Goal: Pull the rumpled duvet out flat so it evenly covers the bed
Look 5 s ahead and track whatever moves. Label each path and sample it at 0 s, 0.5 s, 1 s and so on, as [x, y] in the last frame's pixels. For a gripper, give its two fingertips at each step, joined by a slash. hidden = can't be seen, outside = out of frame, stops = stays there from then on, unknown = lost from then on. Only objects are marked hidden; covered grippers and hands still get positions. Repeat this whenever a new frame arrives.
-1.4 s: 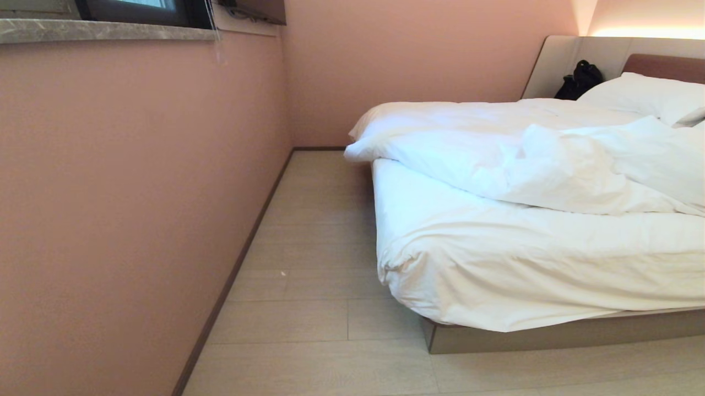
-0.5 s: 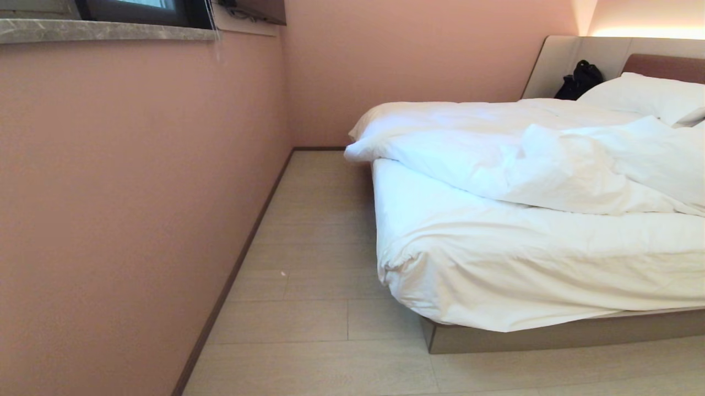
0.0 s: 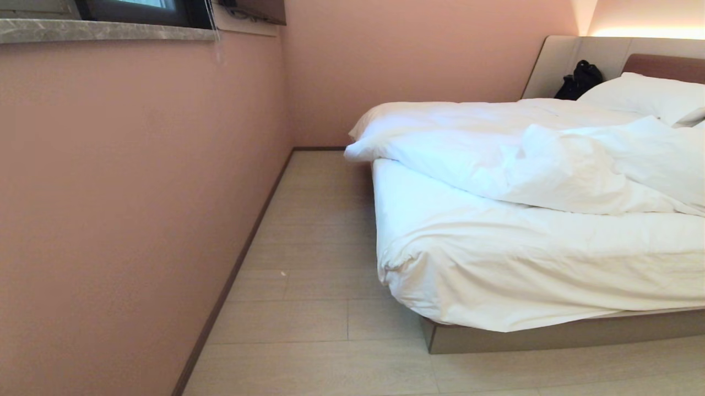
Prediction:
white duvet: [535, 153] [539, 160] [542, 167] [546, 175] [551, 185] [551, 185] [551, 185] [540, 188] [530, 192] [519, 195] [505, 196]

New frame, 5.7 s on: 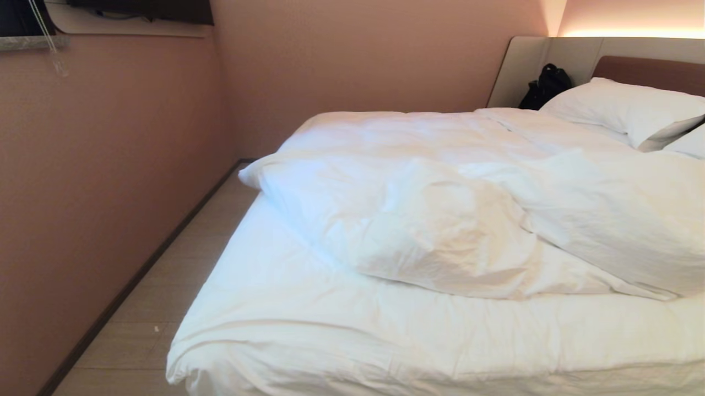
robot's left gripper: outside outside outside outside outside outside outside [39, 338]/[41, 338] [152, 254]/[154, 254] [212, 214]/[213, 214] [263, 207]/[264, 206]

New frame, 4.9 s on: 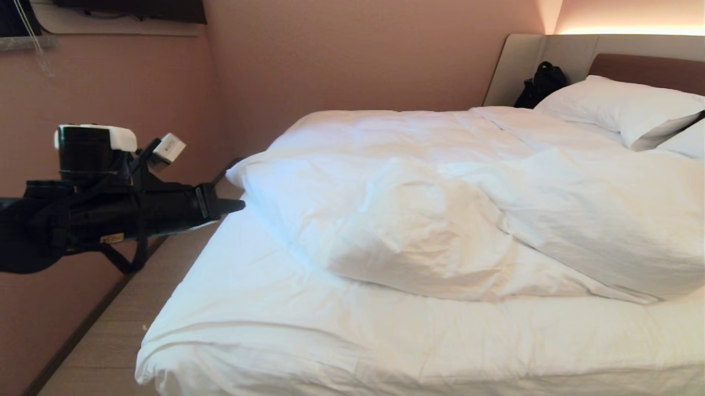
robot's left gripper: [246, 205]/[247, 205] [293, 206]/[294, 206] [316, 209]/[325, 210] [325, 212]/[349, 222] [335, 189]/[367, 204] [350, 194]/[383, 219] [363, 202]/[395, 228] [378, 211]/[410, 238] [384, 231]/[400, 244] [392, 263]/[394, 264] [395, 289]/[398, 291]

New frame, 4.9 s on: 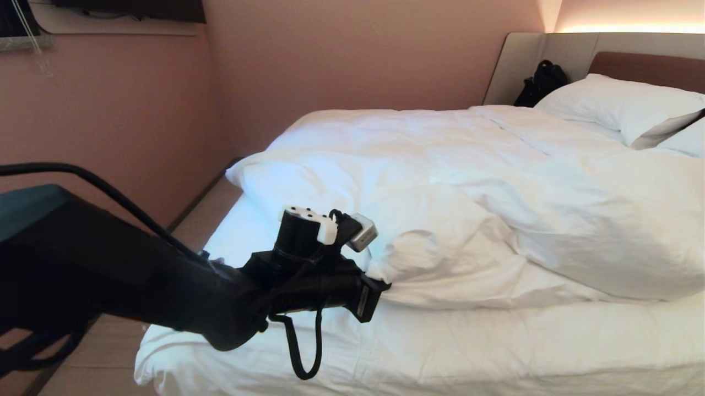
white duvet: [476, 206] [475, 214] [474, 217] stops
robot's left gripper: [394, 284]/[396, 286] [402, 340]/[405, 343] [404, 338]/[420, 353] [396, 312]/[433, 341] [364, 268]/[414, 296] [357, 197]/[359, 197] [369, 189]/[370, 189] [357, 205]/[358, 205] [350, 205]/[364, 206] [342, 208]/[374, 210] [355, 217]/[393, 219]

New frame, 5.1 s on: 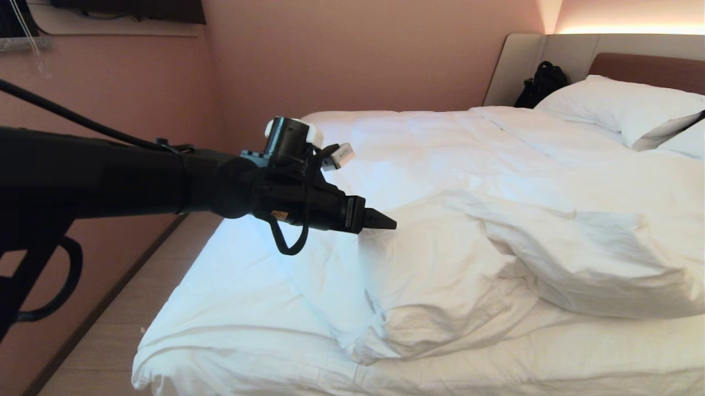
white duvet: [474, 221] [474, 222] [474, 222] [475, 225] [479, 241] [483, 253] stops
robot's left gripper: [360, 221]/[399, 224] [369, 226]/[409, 231] [380, 235]/[402, 238] [391, 249]/[393, 249] [394, 299]/[397, 300] outside outside outside [379, 353]/outside [314, 245]/[380, 265] [334, 202]/[361, 205]

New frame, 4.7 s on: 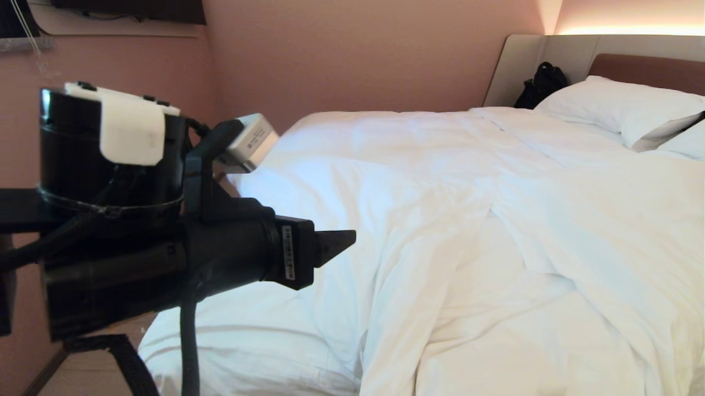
robot's left gripper: [312, 225]/[360, 233] [366, 189]/[367, 190] [395, 188]/[396, 189] [417, 217]/[418, 218] [441, 243]/[442, 244] [453, 242]/[465, 253] [446, 242]/[475, 270] [446, 255]/[477, 292] [426, 243]/[457, 279] [403, 223]/[434, 256] [394, 218]/[422, 245]

